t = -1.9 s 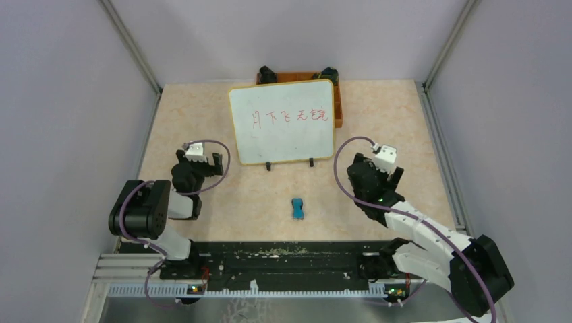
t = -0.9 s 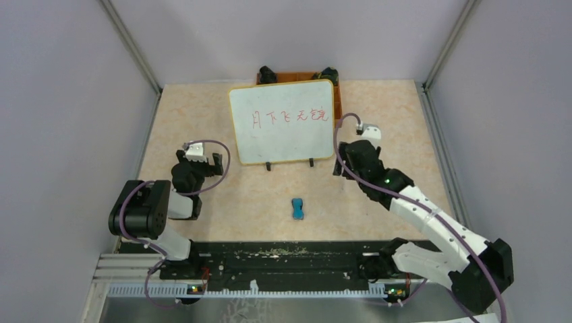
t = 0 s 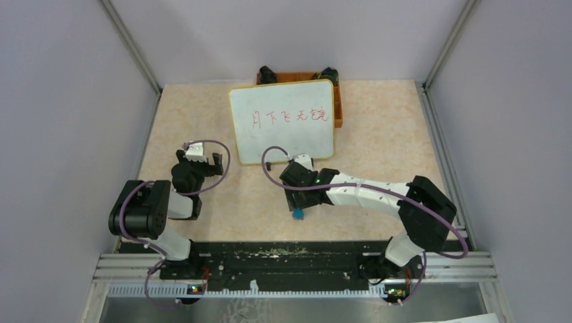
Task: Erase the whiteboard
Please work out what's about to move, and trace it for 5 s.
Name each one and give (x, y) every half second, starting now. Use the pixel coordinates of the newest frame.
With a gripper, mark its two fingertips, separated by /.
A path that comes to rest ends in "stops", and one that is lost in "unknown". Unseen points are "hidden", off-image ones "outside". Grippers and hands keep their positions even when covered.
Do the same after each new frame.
blue eraser: (298, 209) (298, 209) (298, 209) (298, 209) (302, 201) (318, 178) hidden hidden hidden hidden hidden
robot's left gripper: (198, 152)/(221, 154) (198, 152)/(221, 154) (198, 152)/(221, 154) (198, 152)/(221, 154) (198, 152)/(221, 154) (201, 142)/(223, 145) (200, 113)/(212, 120) (212, 98)/(218, 106) (224, 96)/(226, 103) (230, 96)/(230, 102) (238, 100)/(237, 101)
robot's right gripper: (293, 204)/(311, 199) (288, 207)/(302, 204) (289, 208)/(300, 206) (293, 210)/(299, 208) (299, 198)/(301, 198) (321, 171)/(323, 171) (330, 176)/(332, 176) stops

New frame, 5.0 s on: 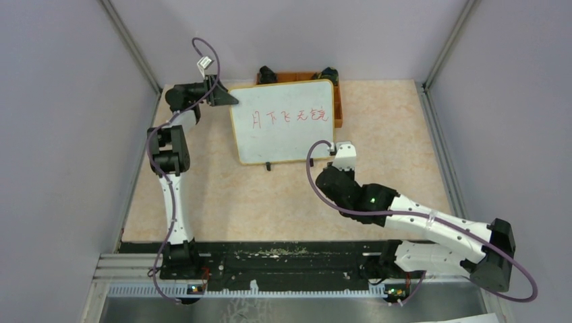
robot's right gripper: (331, 177)/(333, 176) (330, 177)/(332, 176) (329, 177)/(331, 177) (333, 166)/(335, 166) (329, 146)/(331, 146) (326, 138)/(328, 138) (330, 113)/(331, 113) (318, 105)/(320, 104) (312, 105)/(314, 105) (280, 120)/(282, 119) (266, 120)/(268, 120)

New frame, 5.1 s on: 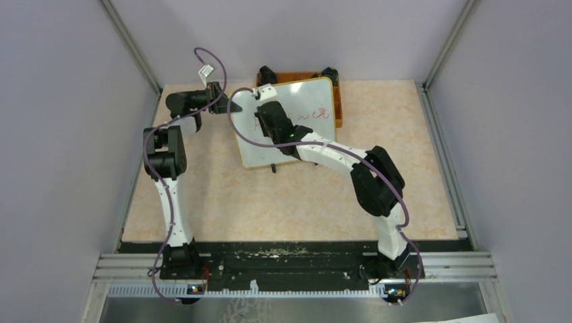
robot's right gripper: (267, 120)/(269, 120) (306, 119)/(307, 118) (318, 114)/(320, 114) (271, 119)/(273, 119) (268, 121)/(270, 121) (313, 108)/(315, 107) (297, 109)/(299, 109) (261, 118)/(263, 117) (261, 118)/(262, 118) (283, 113)/(285, 113) (274, 114)/(275, 113)

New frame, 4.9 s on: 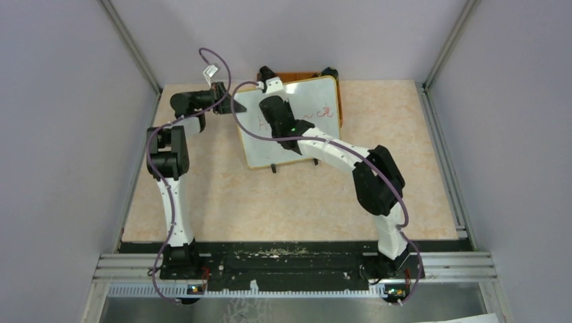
robot's right gripper: (280, 113)/(282, 113) (247, 134)/(248, 133) (279, 122)/(281, 121) (296, 115)/(297, 114) (252, 129)/(254, 128) (276, 127)/(278, 126) (303, 122)/(304, 121) (263, 141)/(265, 140) (274, 137)/(275, 136) (323, 115)/(325, 114) (303, 116)/(305, 115)

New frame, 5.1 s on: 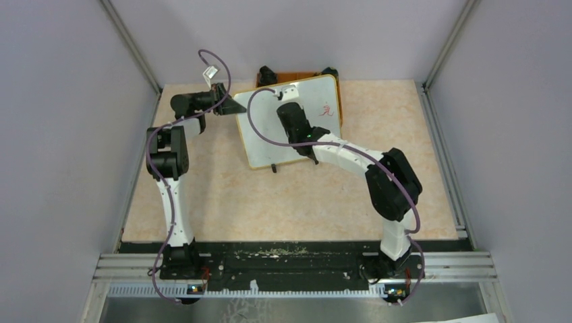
robot's right gripper: (295, 120)/(297, 119) (318, 117)/(320, 117) (331, 117)/(332, 116) (307, 107)/(309, 107) (329, 107)/(331, 107) (334, 109)/(336, 109) (308, 105)/(310, 105) (320, 101)/(322, 101) (336, 105)/(337, 105) (321, 120)/(323, 119) (338, 118)/(340, 118)

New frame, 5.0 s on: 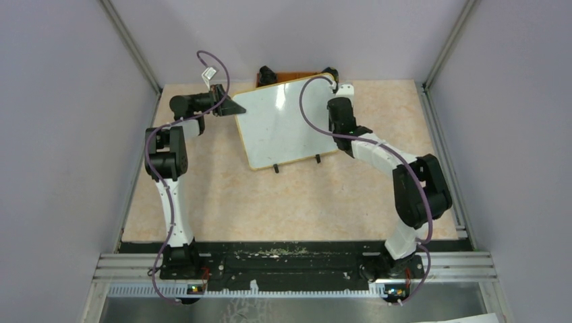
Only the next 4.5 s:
robot's right gripper: (339, 118)/(340, 118) (327, 120)/(329, 120) (276, 133)/(278, 133) (267, 138)/(269, 137) (294, 129)/(296, 128) (304, 123)/(306, 122) (256, 135)/(258, 135) (260, 135)/(261, 134) (303, 125)/(305, 124) (320, 124)/(322, 124)

